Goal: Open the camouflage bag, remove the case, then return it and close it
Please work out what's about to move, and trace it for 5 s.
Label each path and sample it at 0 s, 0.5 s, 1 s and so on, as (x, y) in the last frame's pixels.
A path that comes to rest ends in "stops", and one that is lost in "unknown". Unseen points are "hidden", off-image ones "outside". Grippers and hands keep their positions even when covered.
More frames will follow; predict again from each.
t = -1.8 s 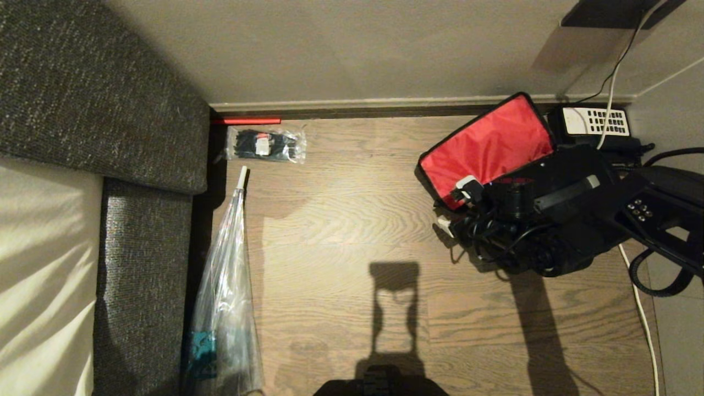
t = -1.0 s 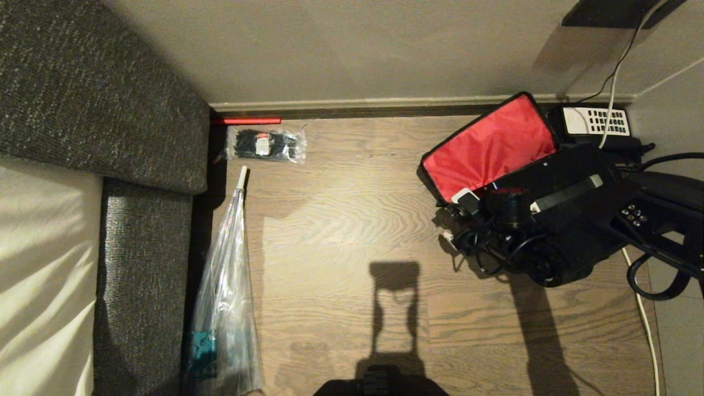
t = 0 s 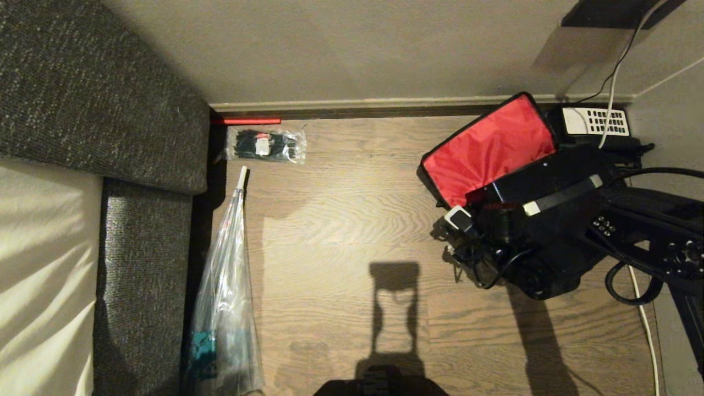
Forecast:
camouflage bag with red-lined flap: (523, 184) (523, 184) (522, 183) (521, 182) (524, 178) (523, 176) (520, 175) (518, 174) (505, 183) stops
black case with strap handle: (560, 196) (560, 196) (560, 195) (559, 194) (564, 191) (562, 189) (558, 188) (553, 187) (538, 197) stops
robot's right gripper: (473, 238) (463, 229) (459, 226) (457, 221) (460, 214) (468, 209) (469, 207) (469, 207) (456, 212) (453, 216) (461, 211)

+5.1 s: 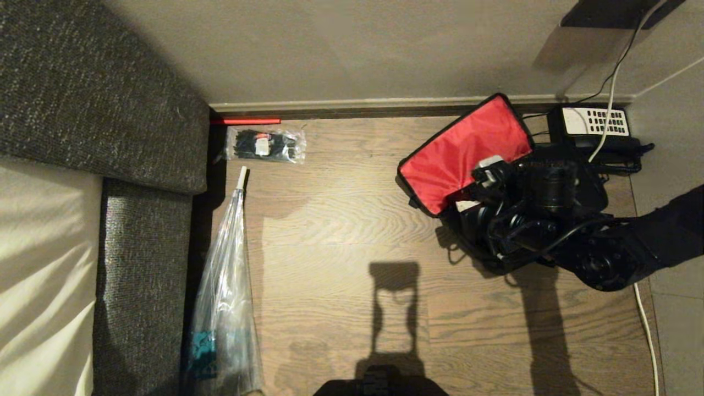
robot's right gripper: (465, 210) (497, 217) (574, 243) (488, 258) outside (670, 251) (593, 184) (618, 167) (643, 158) (633, 171) (606, 201)

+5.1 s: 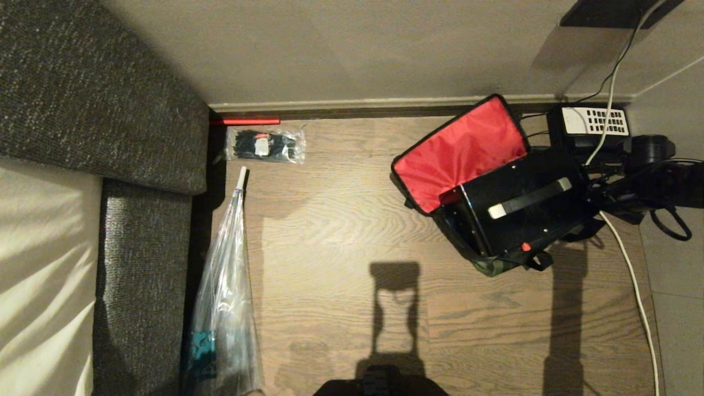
camouflage bag with red-lined flap: (495, 186) (470, 190) (462, 193) (460, 194) (460, 194) (460, 194) (447, 191) (434, 188) stops
black case with strap handle: (527, 202) (494, 209) (484, 211) (482, 211) (482, 211) (482, 211) (466, 208) (450, 205) stops
robot's right gripper: (597, 204) (571, 228) (546, 245) (586, 221) (587, 233) (568, 236) (530, 234) (511, 239) (548, 198) (558, 176) (547, 176)

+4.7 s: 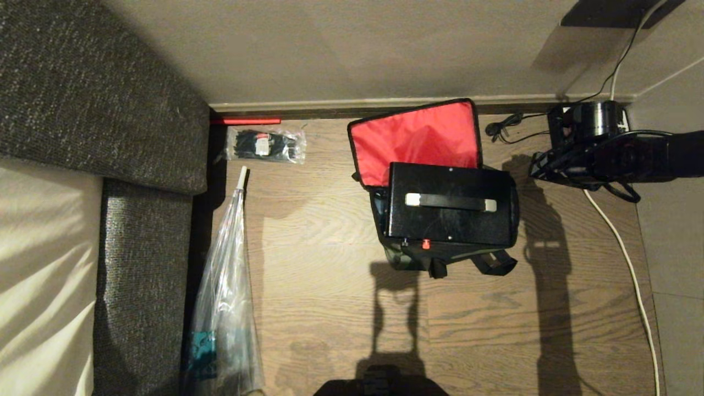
camouflage bag with red-lined flap: (433, 188) (433, 188) (433, 188) (433, 188) (428, 188) (415, 187) (407, 187) (407, 187) (407, 187) (407, 187) (402, 200)
black case with strap handle: (449, 205) (449, 205) (449, 205) (449, 205) (442, 204) (426, 203) (417, 202) (417, 202) (417, 202) (417, 202) (403, 218)
robot's right gripper: (550, 172) (551, 189) (532, 208) (534, 207) (523, 217) (488, 220) (479, 204) (500, 177) (493, 156) (476, 170) (466, 202)

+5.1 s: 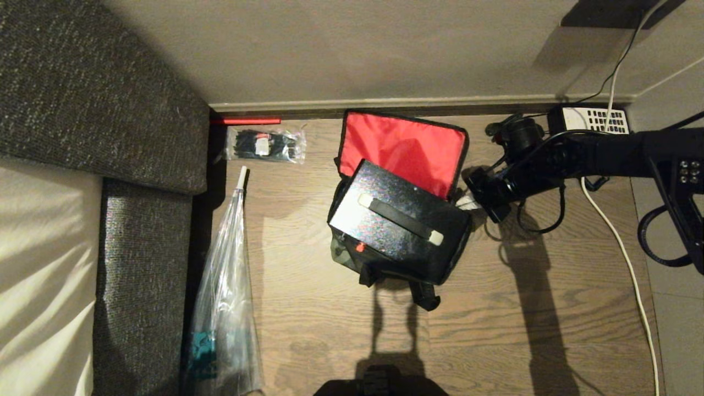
camouflage bag with red-lined flap: (400, 204) (397, 209) (397, 209) (397, 210) (393, 223) (392, 228) (392, 228) (392, 228) (391, 228) (389, 228) (398, 226)
black case with strap handle: (399, 222) (394, 228) (394, 228) (393, 229) (379, 244) (375, 249) (375, 249) (375, 249) (375, 249) (375, 249) (384, 247)
robot's right gripper: (462, 206) (443, 216) (470, 179) (460, 220) (438, 263) (439, 214) (497, 170) (490, 181) (463, 183) (455, 184) (460, 185)

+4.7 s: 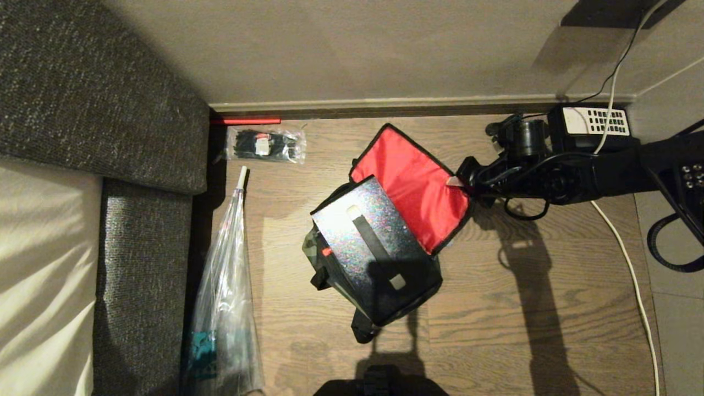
camouflage bag with red-lined flap: (388, 228) (407, 225) (425, 223) (437, 227) (443, 237) (441, 253) (438, 262) (434, 270) (442, 270) (448, 270) (450, 271)
black case with strap handle: (375, 249) (392, 245) (408, 242) (421, 243) (431, 249) (441, 259) (436, 264) (431, 270) stops
robot's right gripper: (455, 185) (468, 180) (488, 166) (495, 198) (510, 252) (507, 288) (481, 297) (468, 313) (493, 289) (506, 276) (518, 248)

